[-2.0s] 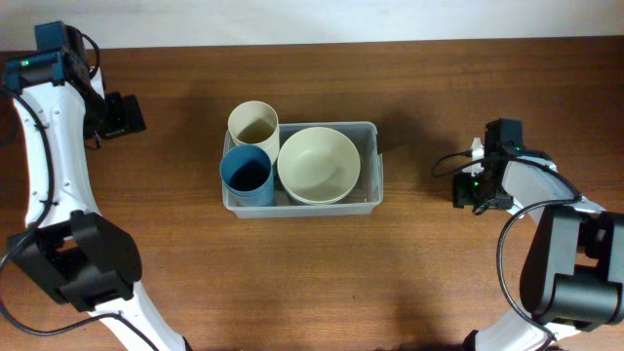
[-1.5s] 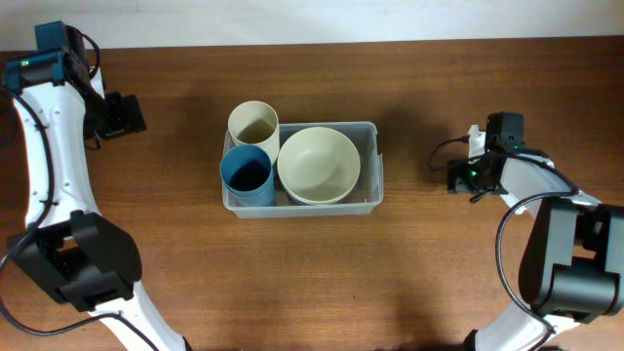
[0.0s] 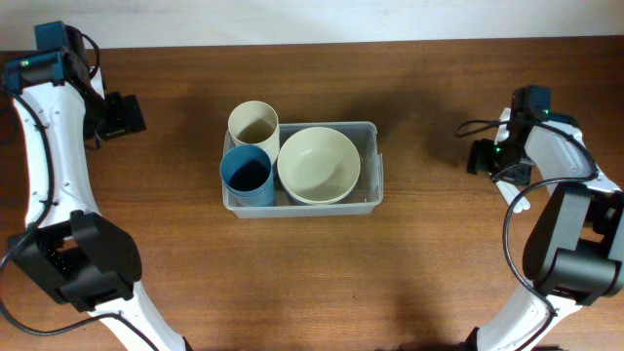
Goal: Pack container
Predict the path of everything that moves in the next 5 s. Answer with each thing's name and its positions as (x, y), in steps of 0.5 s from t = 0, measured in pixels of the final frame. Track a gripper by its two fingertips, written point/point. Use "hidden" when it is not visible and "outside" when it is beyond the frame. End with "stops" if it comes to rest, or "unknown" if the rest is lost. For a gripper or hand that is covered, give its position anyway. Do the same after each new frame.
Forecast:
white plastic knife: (498, 183) (497, 184) (492, 187) (491, 186) (486, 183) (476, 179) (463, 175) (442, 164) (404, 146) (374, 146) (366, 144)
white plastic spoon: (511, 181) (514, 179) (527, 171) (527, 171) (527, 171) (527, 171) (527, 171) (527, 171) (527, 171) hidden hidden
robot's right gripper: (471, 170)/(504, 178) (469, 169)/(501, 177) (467, 174)/(497, 181) (480, 179)/(488, 180) (485, 177)/(485, 177) (481, 176)/(481, 176) (464, 169)/(464, 169) (442, 153)/(442, 153) (389, 140)/(389, 140) (372, 138)/(372, 138) (362, 136)/(362, 136)

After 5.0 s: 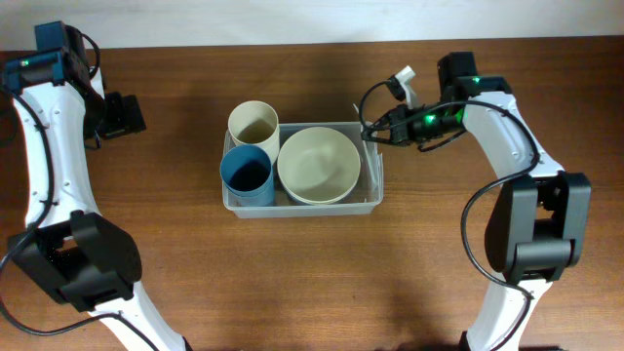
white plastic knife: (366, 144) (365, 170) (352, 173) stops
white plastic spoon: hidden hidden hidden hidden (527, 171) (527, 173) (514, 162) (507, 160) (502, 159) stops
robot's right gripper: (362, 136)/(362, 136) (358, 138)/(363, 138) (376, 115)/(381, 116) (513, 130)/(529, 136) (519, 150)/(547, 158) (508, 155)/(535, 160) (513, 153)/(522, 155) (504, 154)/(506, 155) (502, 154)/(503, 154) (493, 156)/(505, 161) (494, 176)/(505, 181)

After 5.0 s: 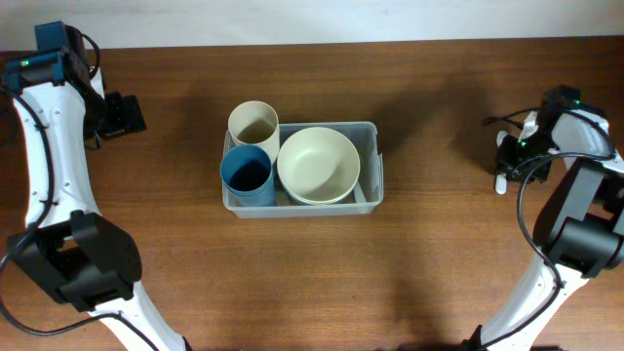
white plastic spoon: (501, 162) (503, 164) (502, 167) (489, 155) (463, 139) (431, 119) (409, 112) (395, 114) (378, 127) (363, 154) (358, 159)
robot's right gripper: (494, 176)/(505, 181) (497, 182)/(501, 183) (497, 182)/(498, 183) (482, 171)/(483, 171) (458, 153)/(459, 154) (430, 135)/(431, 136) (389, 136)/(390, 136) (397, 129)/(398, 129) (381, 150)/(382, 150) (359, 177)/(361, 177) (360, 174)/(362, 174)

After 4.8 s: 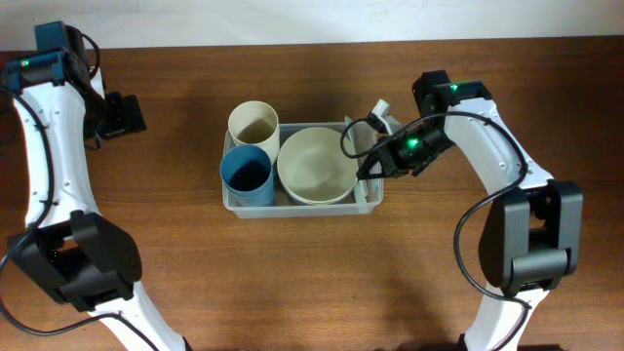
white plastic spoon: (357, 156) (358, 163) (359, 169) stops
robot's right gripper: (359, 176)/(361, 175) (363, 175)/(365, 174) (362, 175)/(370, 175) (365, 158)/(376, 158) (440, 110)/(499, 104) (453, 108)/(513, 104) (489, 73)/(562, 72) (427, 200)/(480, 189) (410, 227)/(457, 212) stops

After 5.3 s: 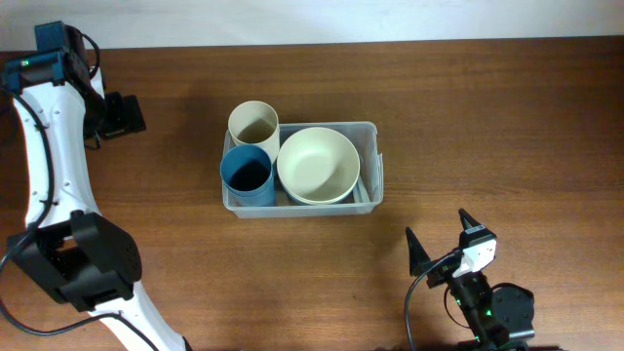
robot's left gripper: (83, 142)/(135, 127) (72, 124)/(127, 106) (23, 67)/(102, 56) (122, 173)/(188, 180) (164, 204)/(223, 218) (172, 216)/(225, 227) (164, 217)/(218, 225) stops

